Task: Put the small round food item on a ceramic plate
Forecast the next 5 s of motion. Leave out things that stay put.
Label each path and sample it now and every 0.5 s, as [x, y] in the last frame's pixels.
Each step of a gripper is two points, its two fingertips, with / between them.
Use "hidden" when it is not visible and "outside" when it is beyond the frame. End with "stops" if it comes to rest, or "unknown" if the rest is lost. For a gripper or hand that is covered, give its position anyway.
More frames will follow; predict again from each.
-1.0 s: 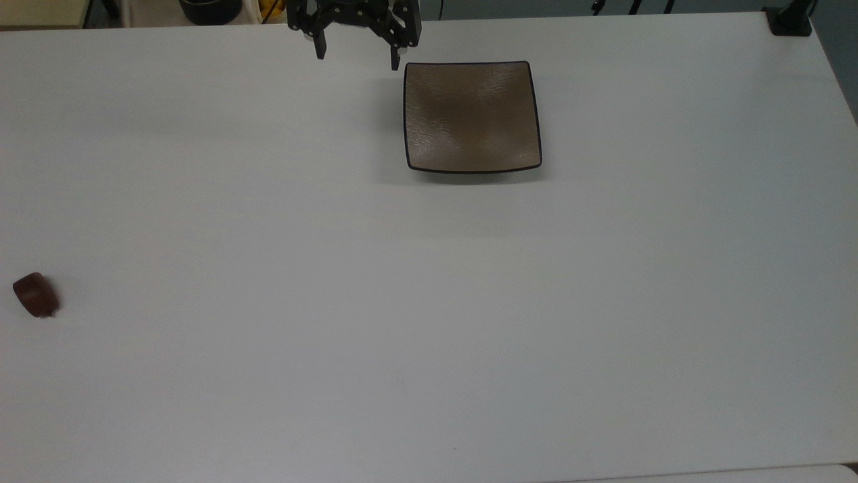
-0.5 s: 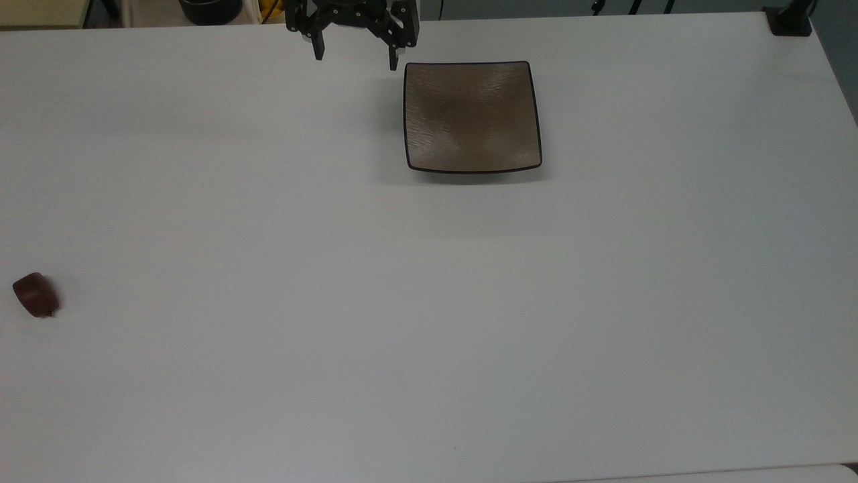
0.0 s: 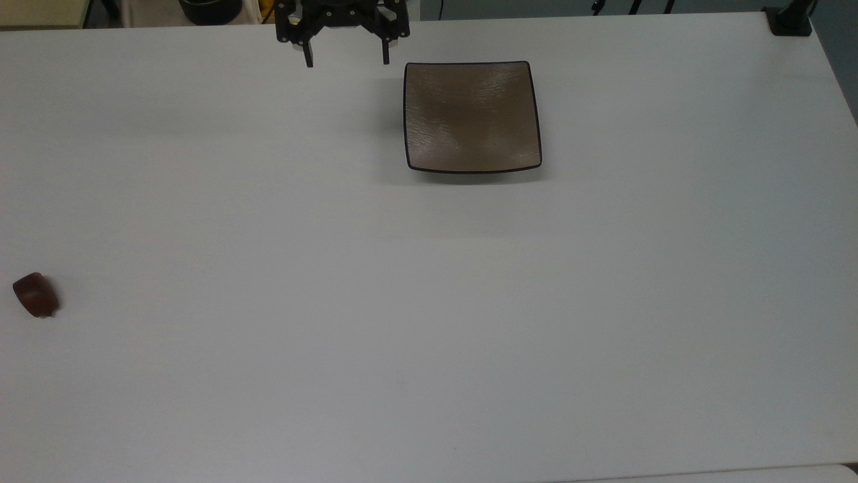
small reddish-brown food item: [36, 295] [36, 295] [36, 295] [36, 295] [36, 295] [36, 295] [37, 297] [35, 293] [114, 229] [258, 154] [398, 112]
gripper: [313, 63]/[382, 59] [241, 94]/[310, 83] [122, 166]/[196, 161] [22, 231]/[100, 232] outside/[56, 272] outside/[54, 296] [4, 311]/[54, 311] [23, 311]/[34, 311] [95, 247]/[109, 245] [250, 166]/[261, 164] [407, 99]/[415, 96]

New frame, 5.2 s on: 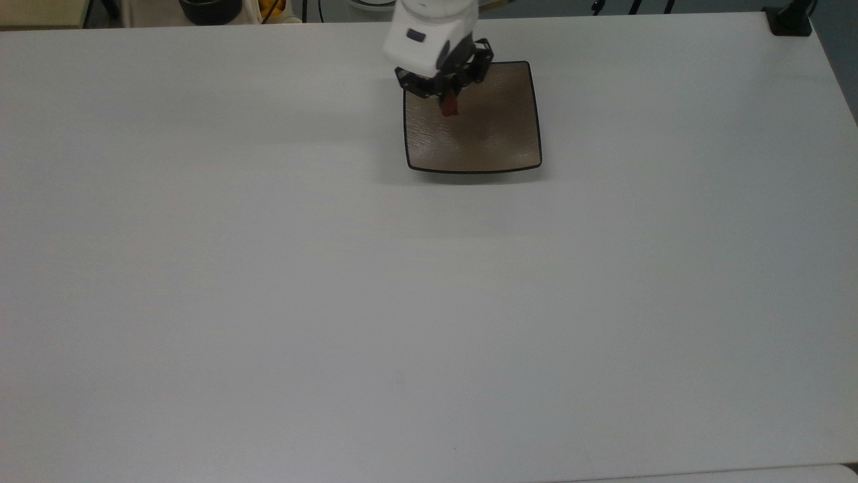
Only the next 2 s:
small reddish-brown food item: [448, 98] [468, 129] stops
gripper: [442, 105]/[450, 102] [451, 137]/[476, 132] [436, 134]/[491, 124] [376, 85]/[439, 81] [298, 58]/[364, 70]

